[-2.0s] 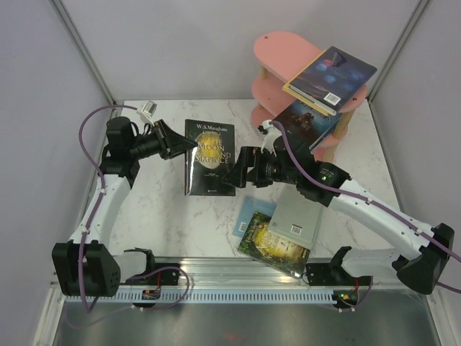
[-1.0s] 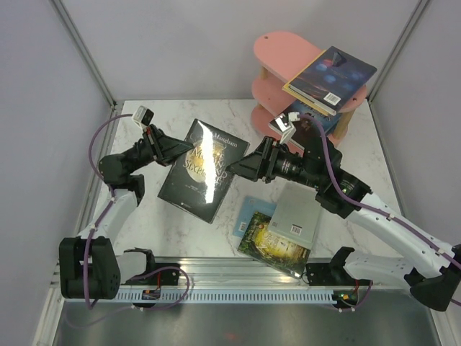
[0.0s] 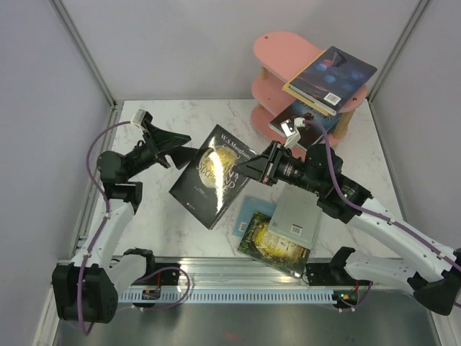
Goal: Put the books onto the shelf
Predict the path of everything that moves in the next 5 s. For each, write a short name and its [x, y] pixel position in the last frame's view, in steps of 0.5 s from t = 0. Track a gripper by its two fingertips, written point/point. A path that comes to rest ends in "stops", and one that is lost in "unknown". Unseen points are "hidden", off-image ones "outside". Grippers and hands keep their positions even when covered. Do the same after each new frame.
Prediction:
black Moon and Sixpence book: [214, 176] [223, 158] [221, 144] [210, 137] [207, 133] [210, 131] [233, 126] [263, 119] [277, 116] [291, 113] [299, 115]
robot's left gripper: [199, 149]/[190, 137] [187, 158]/[185, 143] [187, 162]/[186, 147] [187, 150]/[185, 144] [185, 141]/[183, 138] [182, 129]/[181, 126] [210, 122]/[209, 119] [242, 116]/[242, 112] [276, 114]/[277, 111] [276, 111]/[277, 107] [285, 113]/[286, 109]
robot's right gripper: [235, 166]/[237, 167] [253, 144]/[255, 145] [241, 136]/[243, 137] [228, 133]/[230, 135] [222, 123]/[234, 134] [250, 128]/[269, 136] [308, 119]/[325, 128] [331, 125]/[347, 135] [348, 129]/[363, 140] [356, 133]/[370, 145] [358, 134]/[372, 146]

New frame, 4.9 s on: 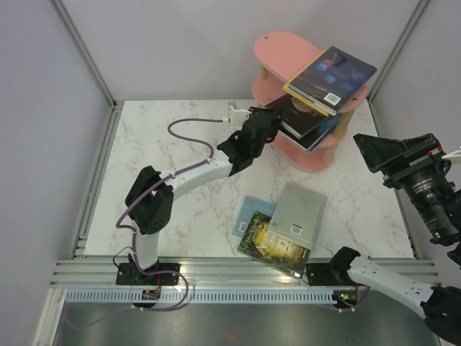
black Moon and Sixpence book: [297, 113] [306, 119] stops
robot's left gripper: [282, 112]/[284, 108] [290, 125]/[295, 113] [276, 128]/[289, 110] [271, 119]/[287, 103] [275, 123]/[280, 118] [272, 129]/[276, 125] [284, 132]/[288, 129] [261, 138]/[274, 130] [241, 194]/[261, 189] [263, 196]/[280, 192] [274, 210]/[289, 206]
robot's right gripper: [358, 133]/[372, 145] [359, 137]/[373, 149] [357, 140]/[371, 152] [349, 141]/[365, 154] [350, 143]/[365, 156] [352, 144]/[367, 157] [353, 144]/[369, 156] [329, 148]/[351, 157] [290, 203]/[315, 209] [306, 221]/[328, 236] [300, 221]/[316, 238]

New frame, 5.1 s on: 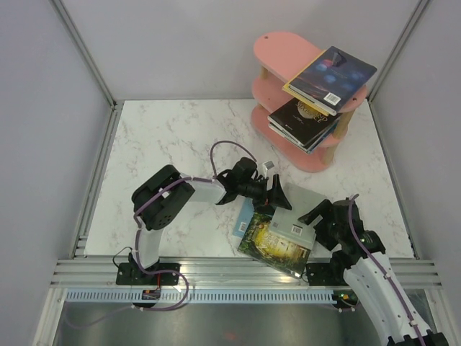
pale grey book: [297, 216] [296, 203] [295, 191] [294, 181] [293, 171] [292, 165] [288, 156] [293, 149] [299, 144] [302, 137] [301, 134]
robot's left gripper: [277, 214]/[291, 208] [287, 212]/[293, 202] [289, 214]/[294, 205] [283, 202]/[288, 193] [276, 178]/[282, 172] [274, 161]/[277, 156] [264, 154]/[266, 151] [261, 151]/[262, 150] [260, 153]/[260, 153] [268, 161]/[268, 161] [263, 169]/[263, 169]
robot's right gripper: [300, 219]/[314, 237] [302, 216]/[314, 232] [309, 202]/[311, 205] [303, 195]/[303, 195] [302, 188]/[302, 189] [293, 183]/[293, 184] [289, 171]/[289, 172] [294, 165]/[294, 166] [305, 165]/[305, 166] [307, 171]/[307, 171] [307, 173]/[308, 181]

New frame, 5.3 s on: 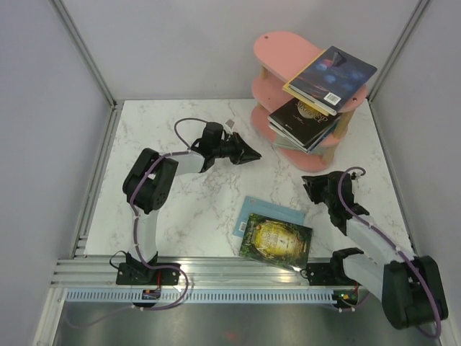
pale grey book: [301, 133] [301, 133] [301, 133] [299, 134] [296, 139] stops
green and yellow book: [276, 241] [276, 241] [276, 241] [276, 241] [276, 241] [276, 241] [276, 241] [276, 241] [273, 243] [270, 245] [260, 239]
light blue book: [269, 224] [269, 224] [269, 224] [269, 224] [269, 224] [269, 224] [269, 224] [269, 224] [269, 224] [269, 224] [261, 218]
robot's left gripper: [260, 157]/[260, 156] [268, 129]/[270, 126] [275, 132]/[277, 130] [281, 149]/[283, 147] [283, 170]/[285, 169] [276, 162]/[279, 159] [236, 181]/[255, 176] [220, 213]/[237, 209] [227, 236]/[245, 235] [229, 244]/[248, 241] [228, 242]/[246, 238]
robot's right gripper: [304, 177]/[306, 184] [307, 193]/[309, 200] [308, 200]/[311, 207] [309, 202]/[311, 208] [309, 203]/[312, 209] [309, 203]/[312, 209] [308, 209]/[326, 224] [314, 212]/[337, 225] [302, 233]/[324, 246] [285, 240]/[306, 255] [267, 236]/[286, 251]

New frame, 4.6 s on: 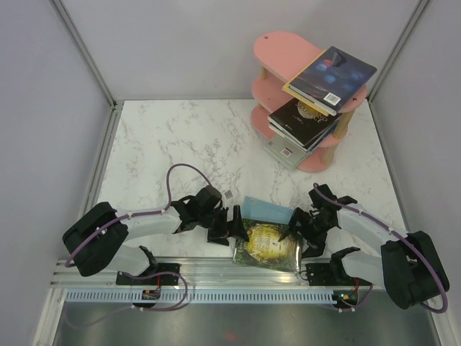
green and yellow book: [267, 245] [257, 236] [247, 227] [242, 221] [242, 221] [243, 213] [245, 204] [245, 200] [244, 194] [247, 167] [269, 145]
light blue book: [268, 224] [258, 216] [248, 208] [241, 203] stops
robot's left gripper: [230, 243]/[248, 240] [224, 240]/[242, 235] [209, 227]/[227, 220] [209, 223]/[227, 215] [219, 228]/[234, 220] [222, 223]/[236, 215] [224, 218]/[237, 209] [228, 207]/[232, 201] [229, 198]/[229, 197] [232, 172]/[232, 171] [261, 148]/[261, 146]
robot's right gripper: [280, 241]/[300, 256] [262, 232]/[281, 247] [256, 207]/[274, 220] [266, 219]/[285, 231] [261, 222]/[269, 229] [267, 211]/[270, 214] [267, 202]/[269, 204] [271, 198]/[272, 200] [272, 198]/[277, 211] [288, 181]/[298, 191] [321, 177]/[334, 185]

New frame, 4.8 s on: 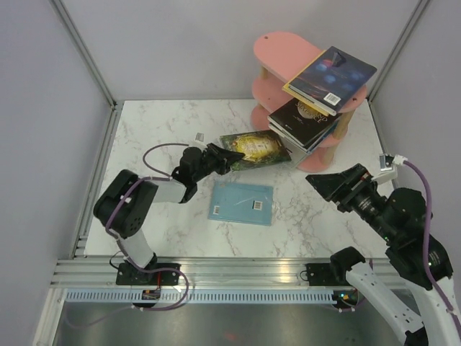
green and yellow book: [255, 150] [286, 139] [291, 139] [294, 141] [293, 142] stops
light blue book: [241, 203] [241, 203] [241, 203] [241, 203] [241, 203] [241, 203] [241, 203] [242, 204] [244, 205] [243, 210] [241, 215]
robot's left gripper: [244, 156]/[244, 154] [281, 143]/[281, 141] [284, 141]/[285, 139] [290, 149]/[292, 144] [282, 160]/[292, 143] [233, 156]/[250, 141] [204, 186]/[223, 179] [213, 205]/[230, 199] [210, 170]/[230, 167] [223, 179]/[241, 177] [217, 220]/[236, 218]
robot's right gripper: [308, 175]/[320, 183] [338, 187]/[350, 197] [380, 199]/[382, 210] [379, 199]/[381, 211] [383, 203]/[383, 215] [326, 197]/[342, 207] [265, 210]/[287, 215] [261, 215]/[280, 222] [258, 219]/[277, 230] [258, 220]/[274, 235] [248, 212]/[259, 229]

